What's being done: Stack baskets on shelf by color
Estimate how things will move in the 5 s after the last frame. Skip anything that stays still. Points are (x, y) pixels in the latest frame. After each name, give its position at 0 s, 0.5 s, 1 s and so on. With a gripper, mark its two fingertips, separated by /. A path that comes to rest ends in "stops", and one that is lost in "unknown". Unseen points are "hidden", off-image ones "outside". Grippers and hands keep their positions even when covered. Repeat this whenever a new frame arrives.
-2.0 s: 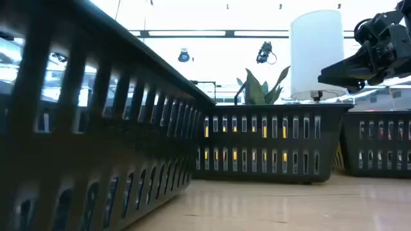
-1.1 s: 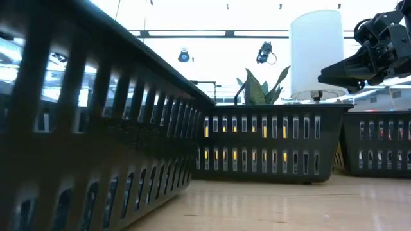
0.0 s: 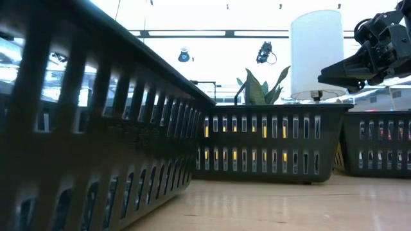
robot's right gripper: (321, 73)/(317, 79) (321, 73)/(317, 79) (321, 73)/(317, 79) (318, 32)/(314, 43) (319, 37)/(314, 50) (320, 38)/(314, 53) (303, 74)/(302, 84) (269, 77)/(267, 84) (229, 97)/(228, 99) (214, 117)/(214, 117) (210, 137)/(211, 134)

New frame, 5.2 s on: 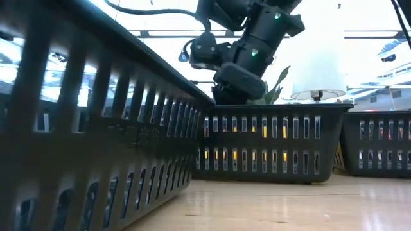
small yellow basket: (222, 144) (221, 143) (220, 132) (227, 80) (248, 58) (266, 58) (276, 75) (286, 92) (295, 110) (300, 119) (300, 127)
robot's right gripper: (208, 140)/(208, 138) (213, 149)/(213, 149) (212, 135)/(212, 135) (221, 84)/(221, 84) (244, 56)/(244, 56) (265, 57)/(265, 57) (279, 65)/(279, 65) (292, 97)/(292, 97) (295, 112)/(295, 112) (297, 118)/(295, 118) (291, 109)/(288, 109)

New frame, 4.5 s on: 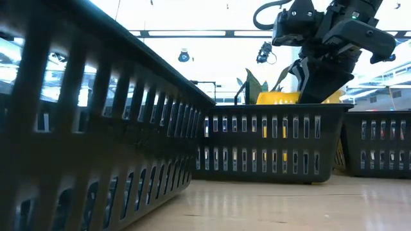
small yellow basket: (300, 119) (300, 127) (300, 135) (301, 142) stops
robot's right gripper: (297, 118)/(295, 118) (291, 109)/(288, 109) (297, 93)/(297, 93) (305, 111)/(307, 110) (291, 118)/(294, 118) (295, 131)/(298, 131) (300, 140)/(302, 139) (303, 143)/(303, 143) (305, 141)/(305, 141) (303, 125)/(303, 125) (296, 96)/(296, 96)

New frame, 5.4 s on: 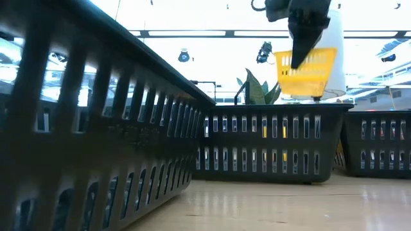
small yellow basket: (301, 142) (301, 142) (301, 142) (301, 142) (301, 142) (301, 142) (302, 143) (302, 144) (302, 144) (302, 144) (282, 121)
small yellow basket: (304, 72) (307, 61) (301, 76) (294, 90) (293, 101) (296, 110) (300, 133) (301, 139) (301, 139) (301, 139) (283, 116)
small yellow basket: (301, 148) (301, 148) (301, 148) (301, 148) (301, 148) (301, 148) (302, 149) (302, 149) (302, 149) (302, 149) (282, 127)
robot's right gripper: (294, 68)/(294, 68) (297, 56)/(297, 56) (293, 70)/(293, 70) (287, 96)/(287, 96) (283, 100)/(283, 100) (289, 111)/(288, 111) (294, 112)/(291, 112) (289, 111)/(286, 111) (288, 130)/(286, 129) (284, 130)/(284, 130) (275, 114)/(275, 114)

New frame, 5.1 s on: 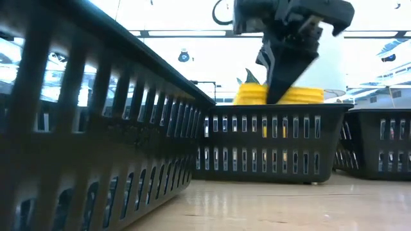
small yellow basket: (277, 116) (252, 112) (226, 109) (223, 112) (223, 114) (220, 119) (221, 120) (222, 121) (224, 121) (226, 120) (228, 118)
small yellow basket: (278, 110) (252, 107) (227, 105) (224, 109) (223, 110) (221, 117) (222, 118) (223, 119) (225, 119) (227, 118) (228, 116)
small yellow basket: (277, 121) (251, 117) (225, 113) (223, 116) (222, 117) (220, 123) (221, 123) (222, 124) (223, 124) (226, 123) (228, 122)
robot's right gripper: (269, 106)/(268, 106) (237, 94)/(237, 94) (219, 102)/(219, 101) (215, 103)/(215, 103) (217, 105)/(217, 104) (214, 104)/(214, 102) (215, 105)/(216, 104) (218, 106)/(218, 106) (220, 108)/(221, 107) (223, 105)/(223, 105) (226, 103)/(225, 103)

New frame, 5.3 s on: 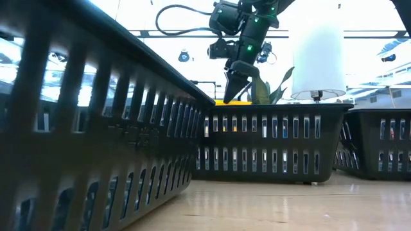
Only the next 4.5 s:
robot's right gripper: (225, 103)/(225, 103) (226, 103)/(226, 103) (225, 103)/(225, 102) (220, 80)/(220, 79) (210, 48)/(208, 51) (251, 45)/(242, 53) (251, 78)/(245, 87) (240, 134)/(237, 138) (232, 143)/(231, 144) (225, 117)/(225, 118)

